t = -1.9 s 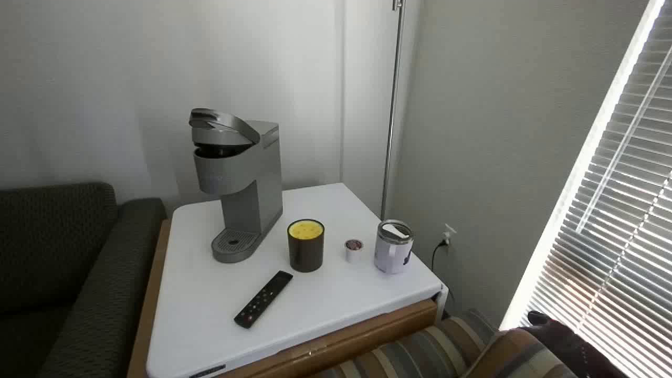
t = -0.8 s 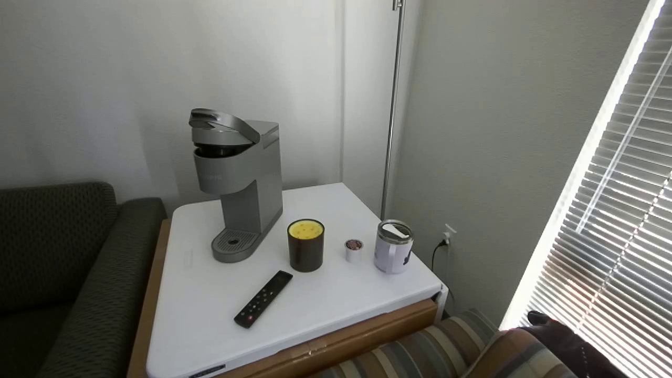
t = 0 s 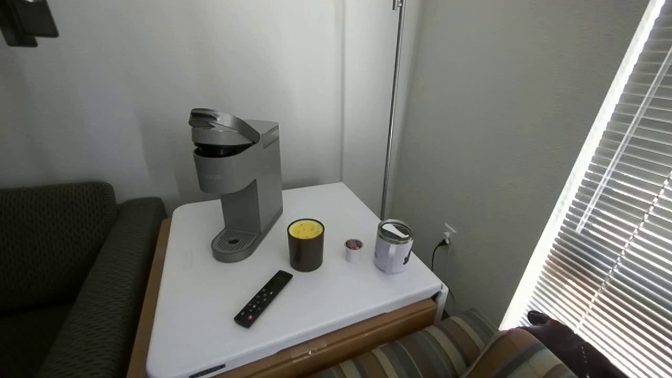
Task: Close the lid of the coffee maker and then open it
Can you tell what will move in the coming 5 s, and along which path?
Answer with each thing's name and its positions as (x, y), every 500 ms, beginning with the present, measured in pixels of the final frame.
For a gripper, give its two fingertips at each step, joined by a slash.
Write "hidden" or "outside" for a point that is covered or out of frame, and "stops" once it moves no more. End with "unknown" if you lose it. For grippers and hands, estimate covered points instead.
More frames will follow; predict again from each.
gripper: (46, 36)/(25, 46) (116, 51)/(84, 55) (130, 49)/(95, 51) (169, 62)/(129, 58) (184, 73)/(166, 72) (196, 95)/(196, 95) (208, 109)/(207, 109) (209, 111)/(209, 111) (207, 118)/(207, 118) (204, 127)/(204, 127) (204, 133)/(203, 133)

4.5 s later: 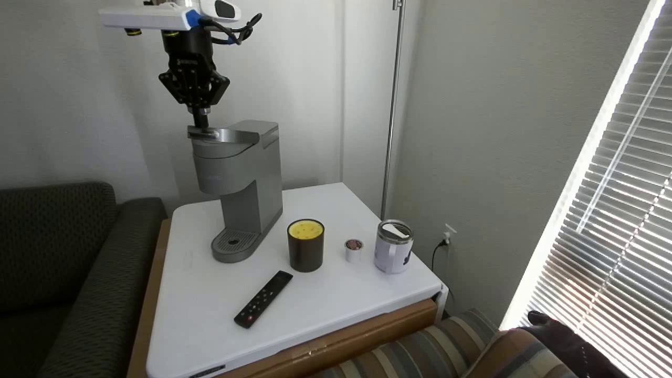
gripper: (204, 128)/(204, 128) (204, 134)/(203, 134) (196, 162)/(196, 162) (188, 185)/(188, 185) (181, 175)/(180, 175) (170, 163)/(170, 163) (169, 151)/(169, 151) (177, 157)/(177, 157) (168, 180)/(168, 180) (177, 165)/(178, 165) (196, 157)/(196, 156)

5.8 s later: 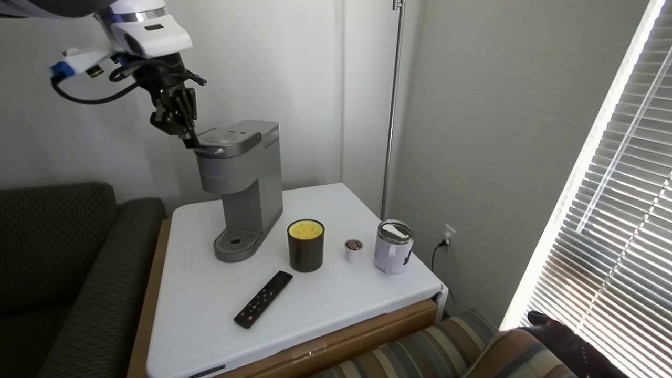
gripper: (194, 146)/(194, 146) (191, 153)/(192, 152) (193, 177)/(193, 177) (197, 184)/(197, 183) (193, 173)/(193, 173) (189, 169)/(189, 169) (194, 168)/(195, 167) (197, 164)/(197, 164) (200, 160)/(200, 160) (201, 159)/(201, 159) (204, 167)/(204, 167)

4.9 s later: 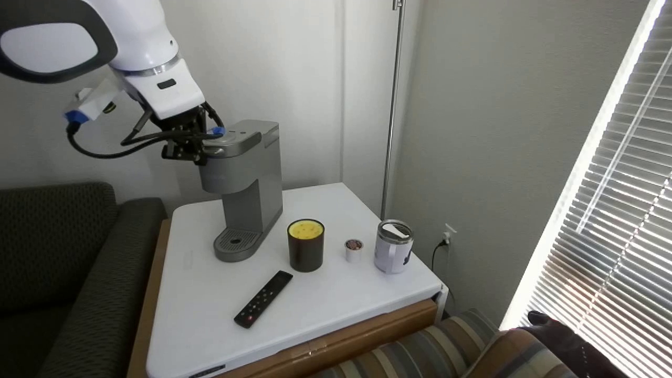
gray coffee maker lid: (227, 142) (228, 142) (229, 142) (230, 142) (231, 141) (231, 139) (231, 135) (231, 132) (231, 129) (230, 127) (230, 133)
gripper: (203, 164)/(203, 163) (207, 170)/(207, 170) (209, 168)/(209, 168) (213, 162)/(213, 162) (215, 161)/(215, 160) (220, 145)/(220, 145) (221, 137)/(221, 137) (221, 131)/(221, 131) (222, 123)/(222, 123) (221, 116)/(221, 115) (218, 102)/(218, 102)

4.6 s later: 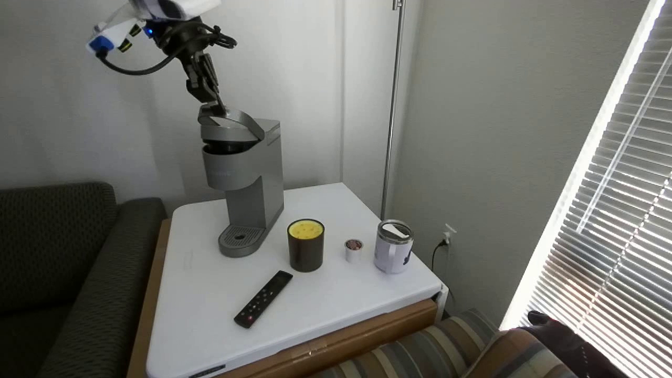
gripper: (221, 113)/(221, 113) (217, 100)/(217, 100) (223, 103)/(223, 103) (235, 114)/(235, 114) (217, 139)/(217, 138) (206, 144)/(206, 144) (208, 136)/(208, 136) (209, 133)/(209, 132) (210, 123)/(210, 122) (211, 112)/(211, 112) (213, 108)/(213, 108)

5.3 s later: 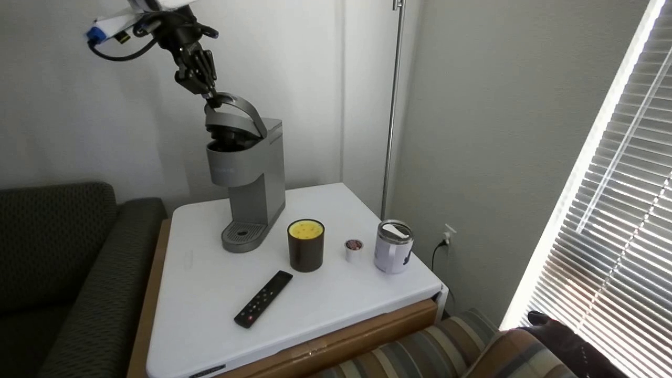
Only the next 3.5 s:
gripper: (217, 106)/(217, 106) (223, 99)/(223, 99) (227, 93)/(227, 93) (227, 92)/(227, 91) (227, 86)/(227, 85) (225, 70)/(225, 70) (218, 70)/(218, 70) (204, 73)/(204, 71)

